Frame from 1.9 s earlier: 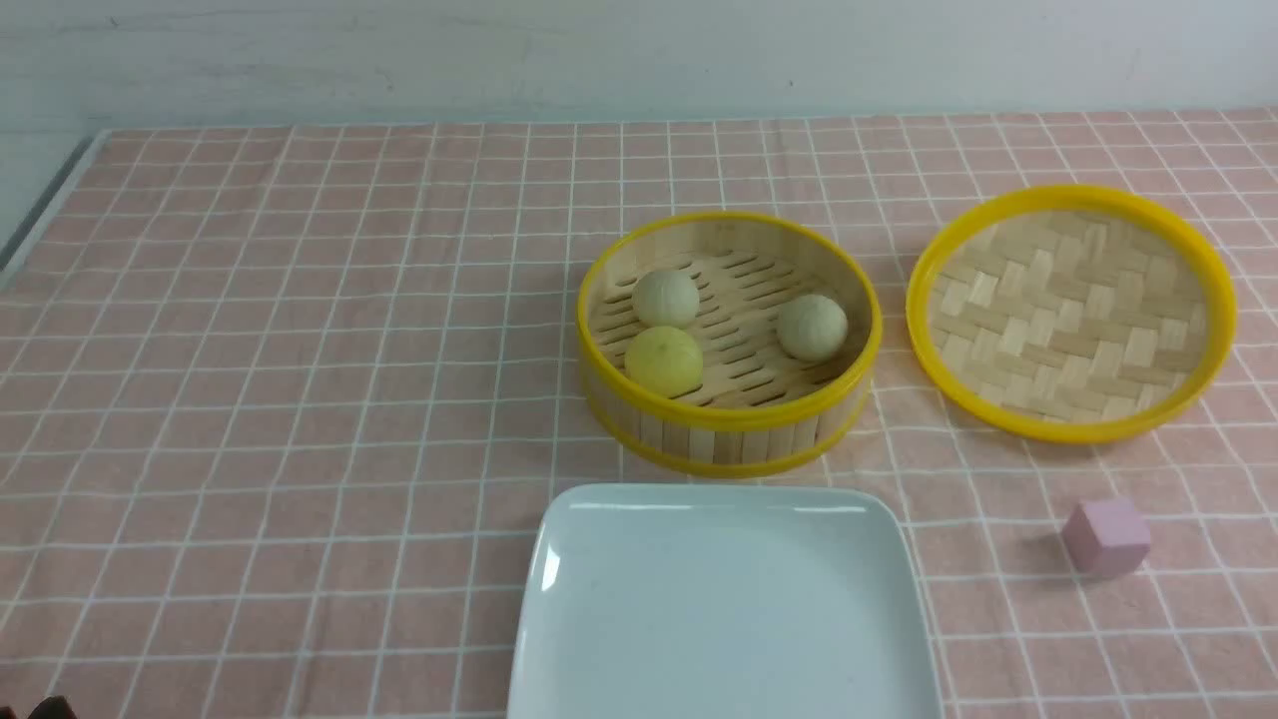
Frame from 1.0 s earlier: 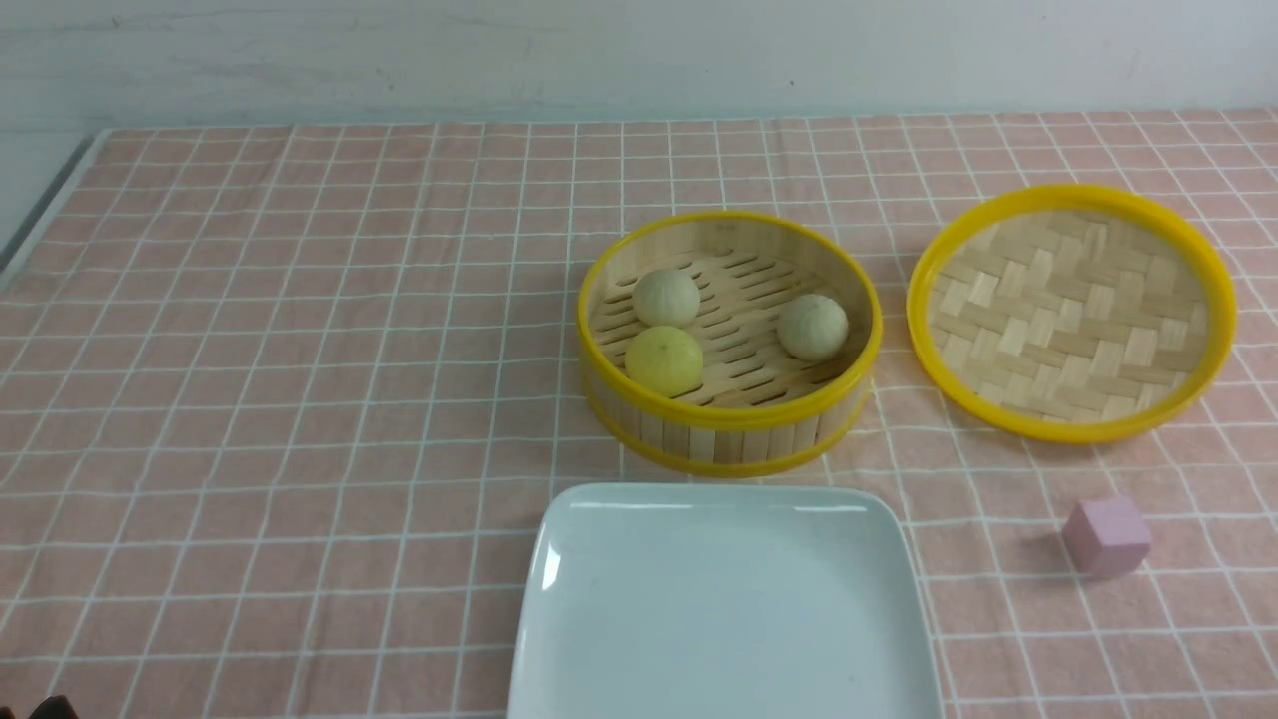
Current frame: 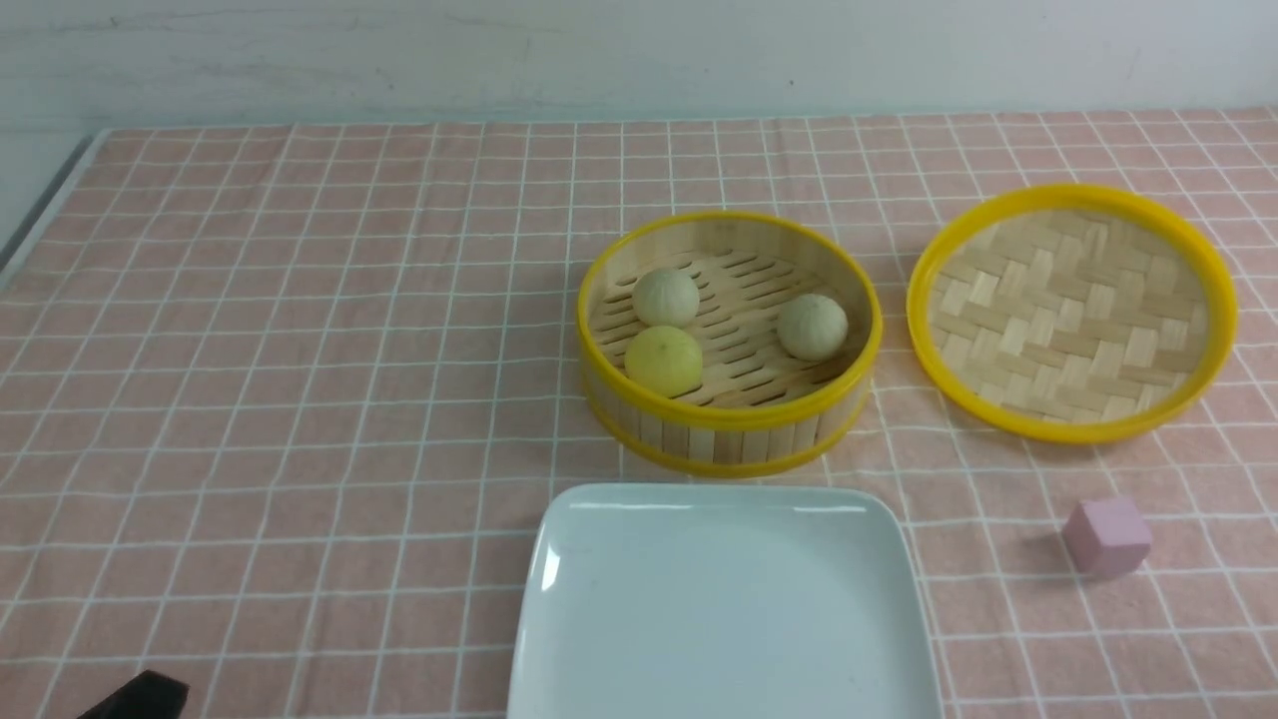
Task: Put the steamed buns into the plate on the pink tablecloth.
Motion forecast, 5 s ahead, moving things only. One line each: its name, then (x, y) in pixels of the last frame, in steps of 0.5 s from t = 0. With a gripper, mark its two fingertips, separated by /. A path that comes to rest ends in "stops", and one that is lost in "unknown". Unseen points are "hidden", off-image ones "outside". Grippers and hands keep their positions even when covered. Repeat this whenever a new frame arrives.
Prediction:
pale white steamed bun: (811, 328) (811, 328) (811, 328) (811, 328) (812, 329) (829, 322) (859, 481) (815, 568) (818, 588) stops
robot's left gripper: outside/(159, 694) (46, 620)/(49, 618) outside (202, 717)/(205, 717) (199, 717)/(211, 714) outside/(214, 712) (196, 697)/(215, 688) (196, 673)/(215, 664) (200, 643)/(220, 633) (336, 343)/(337, 343) (724, 356)/(726, 355)
robot's right gripper: outside outside (1093, 686)/(1094, 685) (870, 412)/(878, 409) (792, 306)/(837, 283) (817, 309)/(822, 307) (860, 451)/(865, 449) (791, 586)/(817, 569) (864, 467)/(927, 421) outside outside

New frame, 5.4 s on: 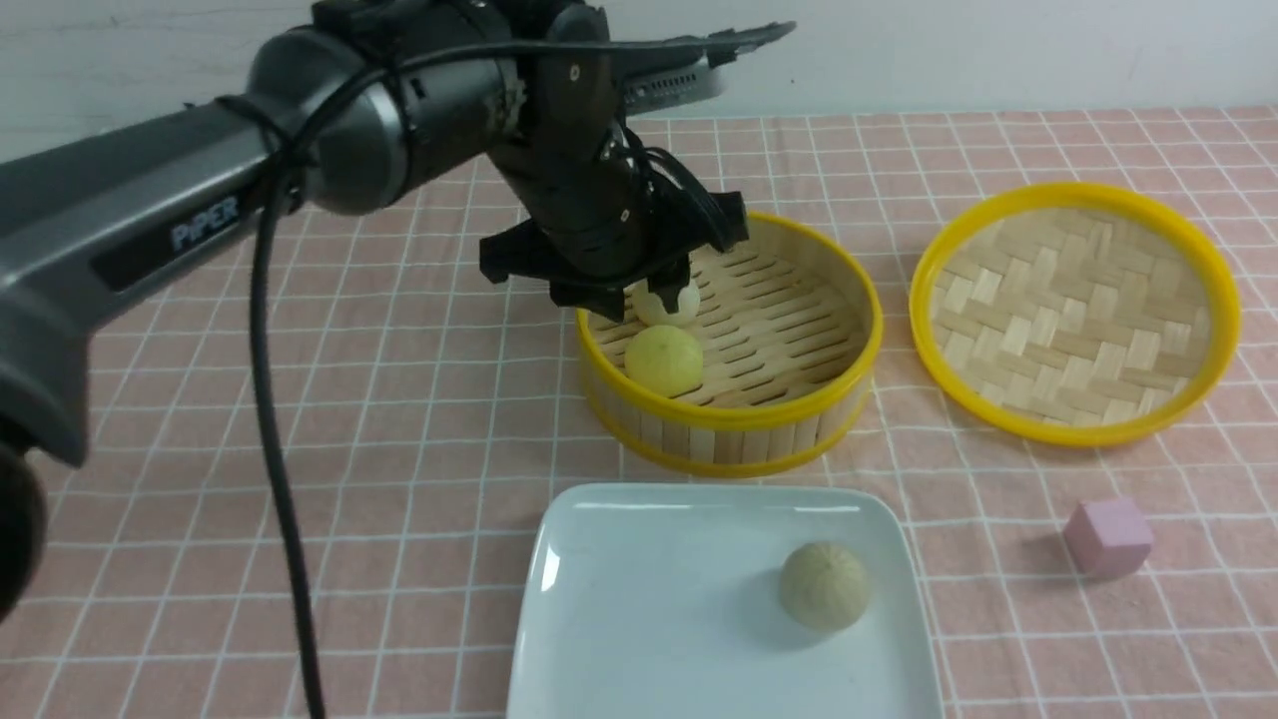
yellow steamed bun: (663, 362) (661, 345) (666, 355) (699, 469) (730, 566) stops
pale white steamed bun: (665, 300) (665, 300) (665, 300) hidden hidden hidden (658, 291) (625, 250) (591, 209) (600, 395) (605, 543)
robot's left gripper: (627, 307)/(674, 300) (643, 338)/(692, 339) (664, 248)/(667, 248) (650, 451)/(654, 452) (694, 535)/(747, 548) (679, 330)/(680, 330) (654, 305)/(687, 298) (647, 301)/(690, 298) (640, 167)/(644, 167) (572, 393)/(577, 393) (598, 531)/(608, 533)

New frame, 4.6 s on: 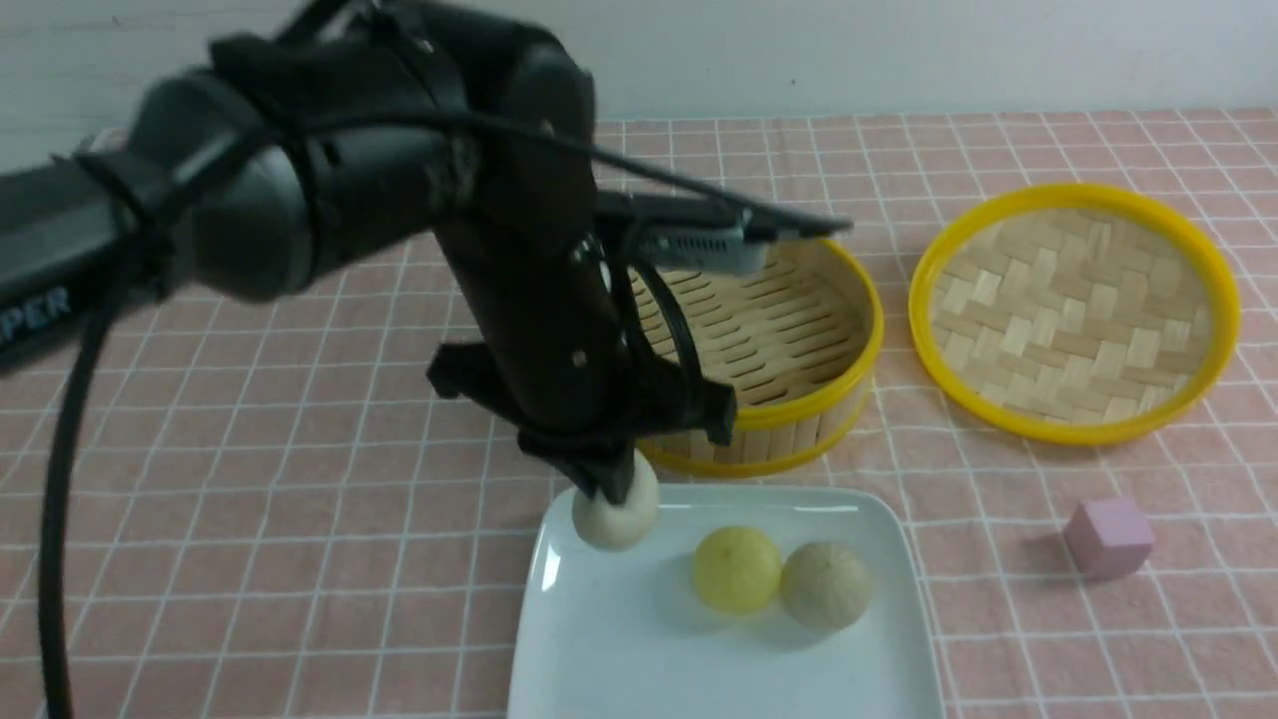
pale white steamed bun: (615, 501) (603, 553) (607, 564) stops
robot's left gripper: (606, 471)/(612, 472) (603, 538)/(619, 540) (616, 486)/(677, 490) (623, 424)/(667, 427) (645, 419)/(652, 420) (639, 415)/(647, 416) (620, 400)/(630, 402) (552, 289)/(564, 291) (259, 150)/(276, 152) (32, 522)/(47, 522) (154, 643)/(169, 646)

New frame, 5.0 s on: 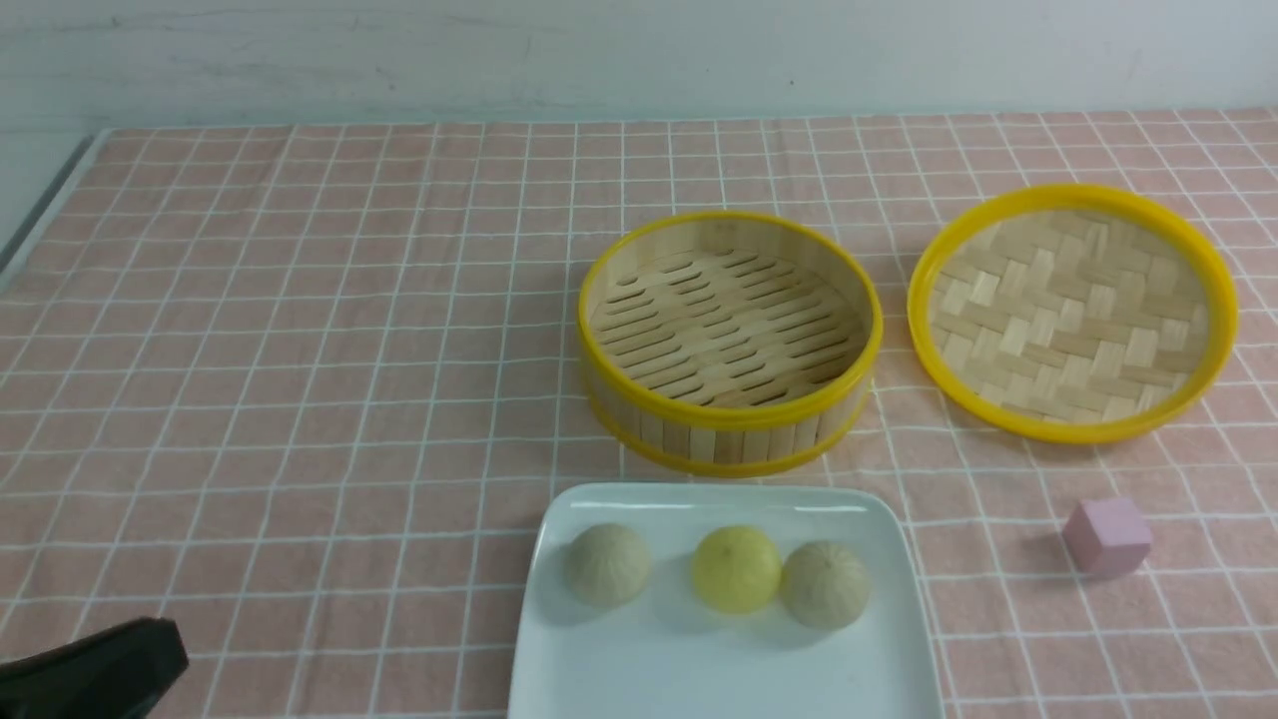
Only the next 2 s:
robot's left gripper: (154, 643)/(169, 646) (119, 642)/(139, 643) outside stops

